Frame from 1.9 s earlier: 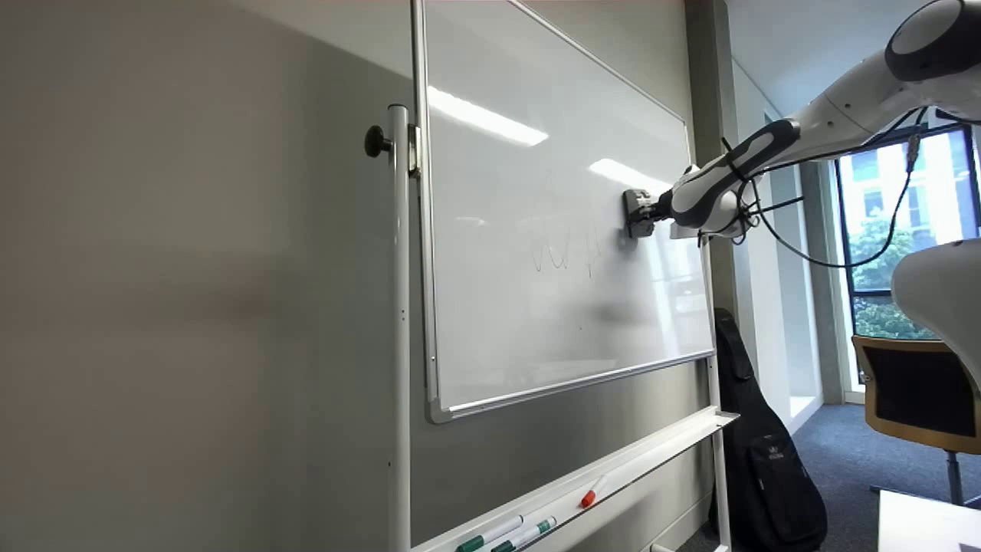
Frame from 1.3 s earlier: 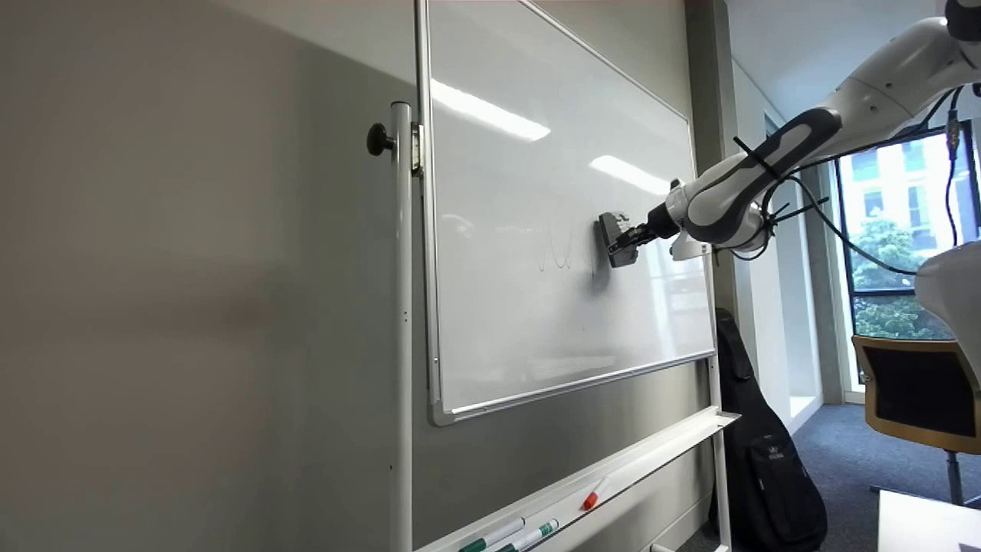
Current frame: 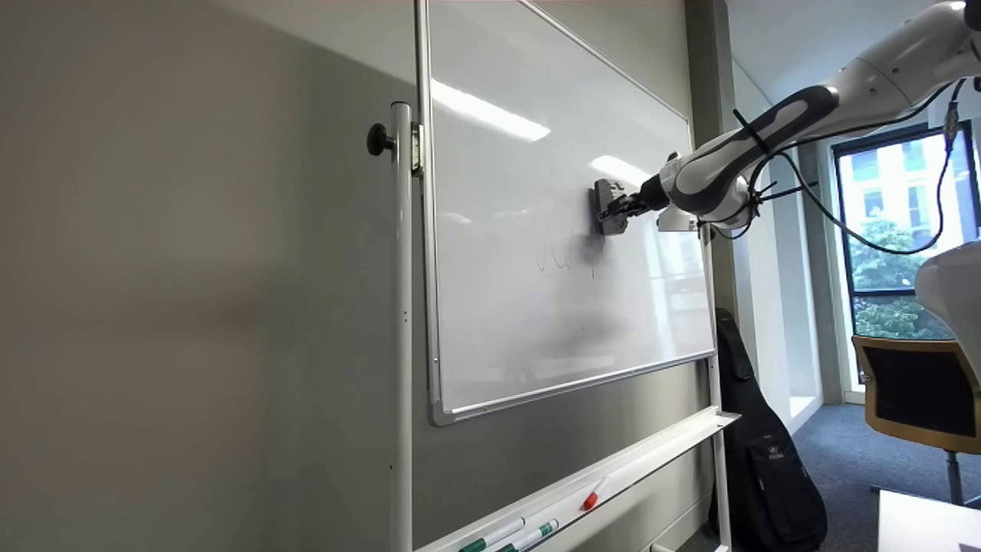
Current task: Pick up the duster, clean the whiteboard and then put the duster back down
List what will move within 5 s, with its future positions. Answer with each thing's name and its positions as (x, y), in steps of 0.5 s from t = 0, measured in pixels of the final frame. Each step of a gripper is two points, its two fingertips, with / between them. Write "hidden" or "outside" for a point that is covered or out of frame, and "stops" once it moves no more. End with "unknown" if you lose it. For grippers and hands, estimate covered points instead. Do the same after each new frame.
grey whiteboard duster: (610, 207) (597, 211) (583, 208) (571, 206) (559, 205) (547, 204) (567, 223) (590, 244) (615, 262) stops
gripper: (613, 219)/(599, 219) (599, 223)/(586, 223) (586, 221)/(573, 219) (549, 210)/(537, 208) (535, 207)/(525, 206) (545, 216)/(536, 217) (565, 232)/(555, 235) (590, 254)/(580, 257) (618, 271)/(607, 274) stops

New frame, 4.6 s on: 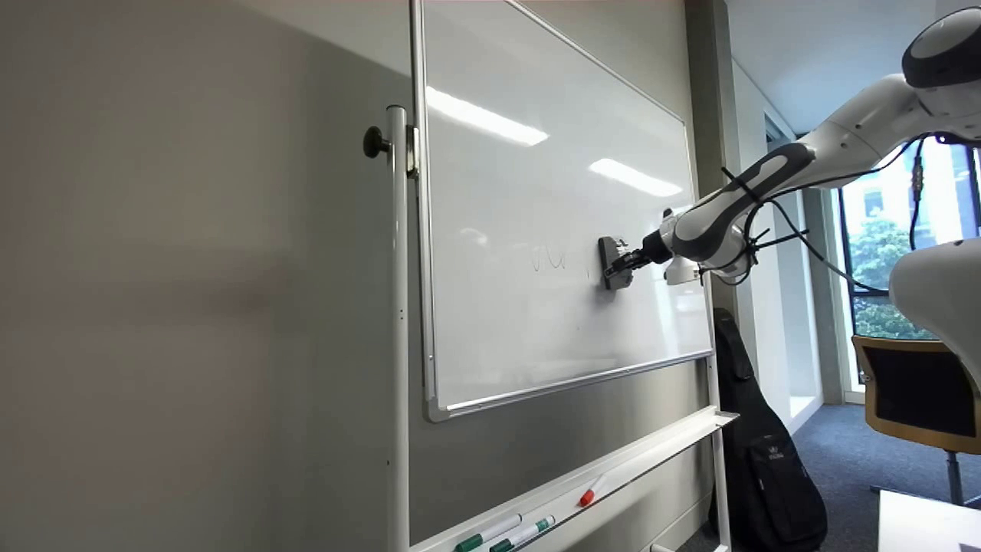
grey whiteboard duster: (615, 264) (615, 262) (596, 258) (566, 245) (531, 224) (530, 230) (543, 248) (562, 267) (580, 281) (598, 292) (598, 298)
gripper: (616, 273)/(605, 275) (616, 273)/(605, 275) (597, 268)/(588, 271) (567, 258)/(559, 261) (522, 234)/(516, 236) (520, 238)/(513, 240) (541, 261)/(533, 263) (562, 279)/(553, 282) (587, 296)/(578, 300) (607, 304)/(596, 310) (606, 304)/(596, 310)

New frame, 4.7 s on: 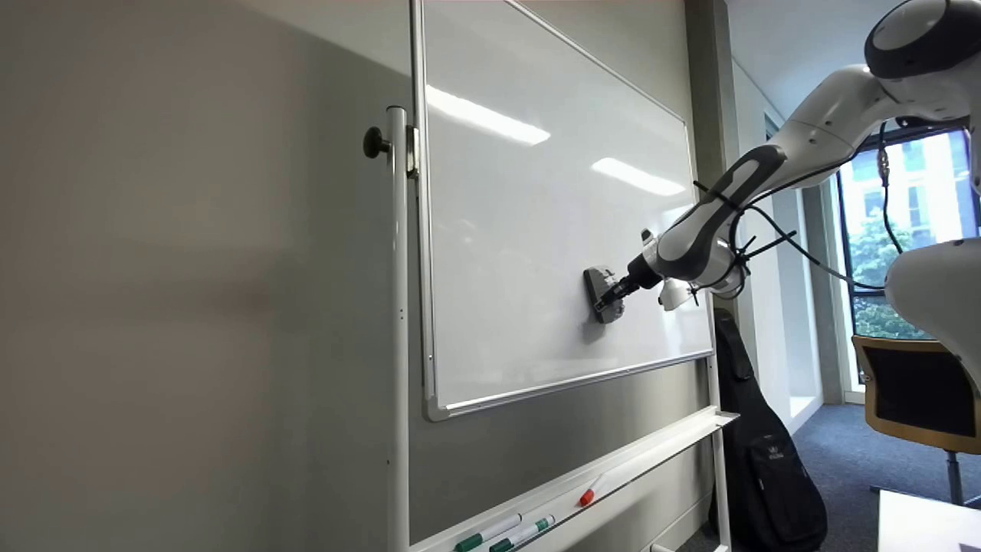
grey whiteboard duster: (604, 296) (595, 300) (586, 303) (576, 301) (566, 283) (556, 255) (554, 218) (568, 183) (603, 165) (613, 165) (620, 181)
gripper: (606, 304)/(596, 310) (606, 307)/(595, 312) (594, 315)/(585, 321) (578, 313)/(569, 319) (567, 294)/(558, 299) (556, 267)/(547, 273) (550, 228)/(540, 231) (563, 195)/(552, 196) (601, 176)/(588, 178) (613, 172)/(600, 174) (609, 192)/(597, 195)

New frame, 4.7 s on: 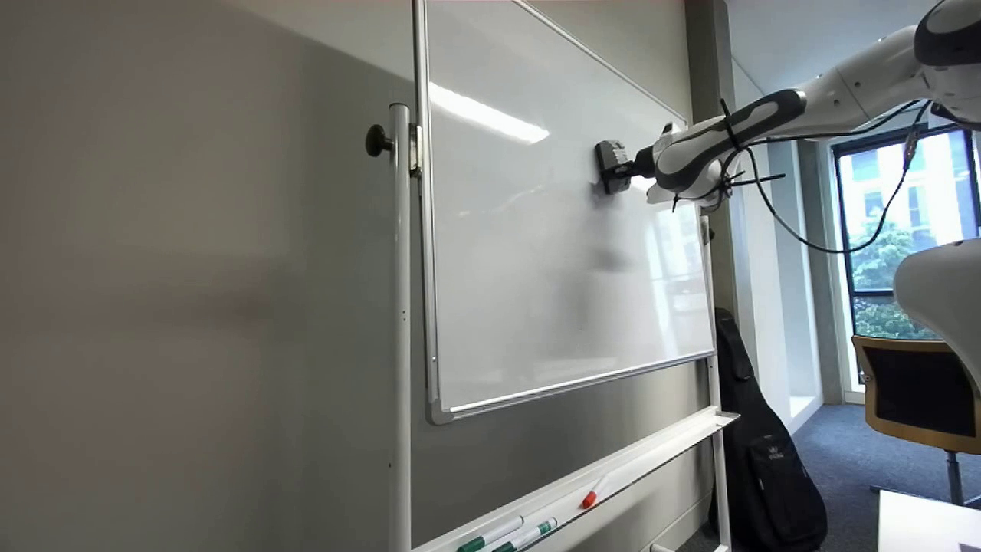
grey whiteboard duster: (613, 167) (624, 188) (635, 209) (645, 267) (655, 305) (665, 330) (675, 355) (677, 362) (677, 362) (680, 367) (681, 394)
gripper: (610, 178)/(597, 180) (612, 196)/(600, 198) (632, 215)/(620, 219) (647, 279)/(637, 282) (666, 339)/(655, 341) (689, 374)/(679, 379) (690, 376)/(680, 380) (690, 376)/(680, 380) (690, 376)/(680, 380) (690, 375)/(680, 380) (700, 409)/(687, 414)

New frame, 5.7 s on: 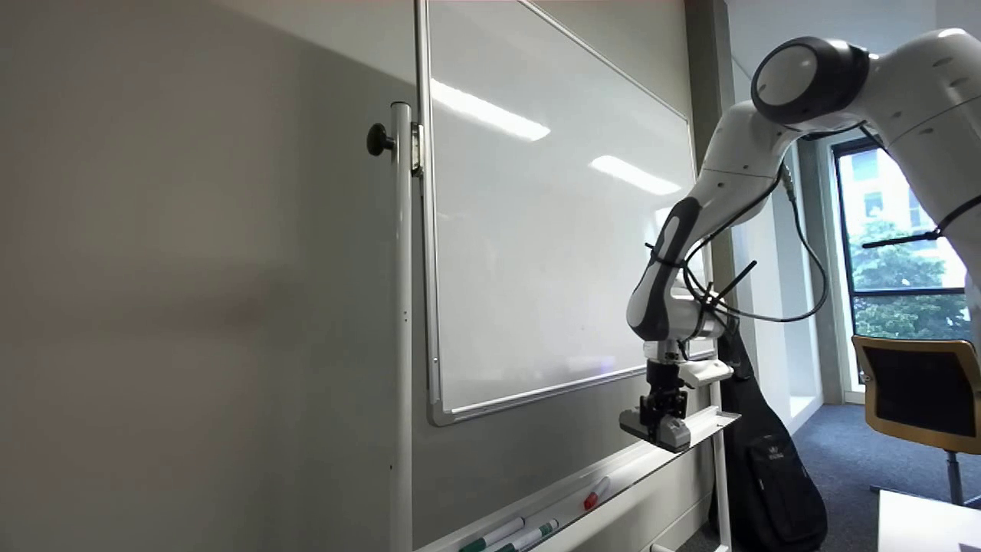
grey whiteboard duster: (655, 429) (636, 435) (632, 442) (630, 449) (632, 454) (632, 457) stops
gripper: (671, 440)/(656, 446) (650, 445)/(635, 451) (644, 448)/(629, 454) (644, 460)/(630, 466) (645, 465)/(632, 472) (647, 469)/(634, 476) (644, 468)/(631, 475) (646, 472)/(631, 481) (648, 469)/(628, 480) (647, 445)/(626, 454) (673, 394)/(652, 399)

